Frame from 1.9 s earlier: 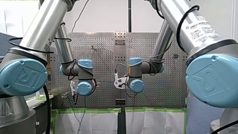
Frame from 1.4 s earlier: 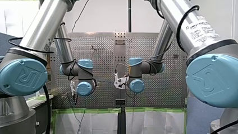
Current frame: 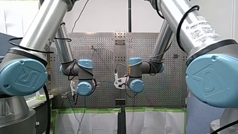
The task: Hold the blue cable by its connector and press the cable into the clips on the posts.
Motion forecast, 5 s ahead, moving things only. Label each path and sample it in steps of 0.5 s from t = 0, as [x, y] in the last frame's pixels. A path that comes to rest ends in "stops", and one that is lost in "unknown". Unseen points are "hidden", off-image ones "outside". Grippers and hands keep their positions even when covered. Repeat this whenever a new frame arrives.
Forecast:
blue cable: [90, 96] [90, 96] [90, 96] [90, 96] [90, 96] [90, 96] [88, 98] [87, 98] [88, 98] [86, 95] [85, 91]
robot's left gripper: [94, 82] [94, 82] [94, 82] [94, 82] [94, 82] [93, 82] [90, 89] [90, 90] [90, 90] [88, 88] [88, 79]
robot's right gripper: [127, 79] [127, 79] [127, 79] [127, 79] [127, 79] [127, 79] [127, 79] [128, 80] [129, 84] [127, 78] [124, 65]

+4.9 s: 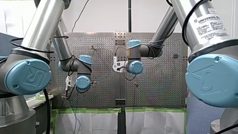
blue cable: [85, 93] [85, 85] [84, 80] [82, 75] [80, 74] stops
robot's left gripper: [88, 82] [88, 69] [87, 63] [87, 55] [87, 52] [83, 52] [82, 47] [85, 47] stops
robot's right gripper: [124, 66] [123, 63] [118, 56] [116, 54] [115, 50] [115, 50] [115, 50] [116, 49] stops

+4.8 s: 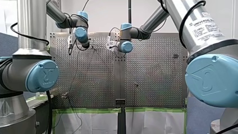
robot's left gripper: [87, 45] [86, 47] [86, 47] [87, 46] [86, 47] [86, 48] [86, 48] [86, 50] [86, 50] [84, 51] [84, 48]
robot's right gripper: [115, 47] [114, 49] [114, 49] [115, 49] [117, 50] [119, 51] [122, 50] stops

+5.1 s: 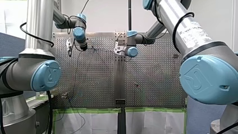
blue cable: [79, 70] [84, 71] [84, 71] [83, 71] [85, 70] stops
robot's left gripper: [85, 47] [90, 48] [88, 48] [88, 48] [89, 45] [90, 44] [91, 44] [93, 43] [96, 48] [96, 48] [98, 47]

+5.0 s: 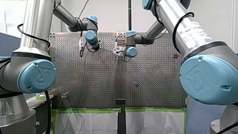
robot's left gripper: [98, 47] [100, 47] [100, 48] [100, 48] [100, 48] [100, 48] [99, 49] [99, 49] [101, 48] [105, 54] [107, 58]
robot's right gripper: [121, 52] [121, 52] [121, 52] [121, 52] [121, 53] [121, 53] [121, 53] [121, 53] [122, 55] [125, 61] [130, 69]

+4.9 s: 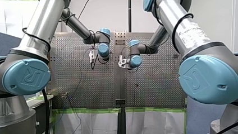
blue cable: [85, 73] [84, 73] [85, 73] [86, 74] [87, 75] [89, 76] [89, 77] [89, 77] [88, 77] [86, 77] [86, 77]
robot's left gripper: [107, 58] [110, 65] [113, 69] [118, 74] [122, 80] [123, 82] [126, 86] [127, 90] [125, 90] [125, 97] [129, 96]
robot's right gripper: [129, 67] [136, 73] [142, 77] [146, 78] [146, 81] [148, 84] stops

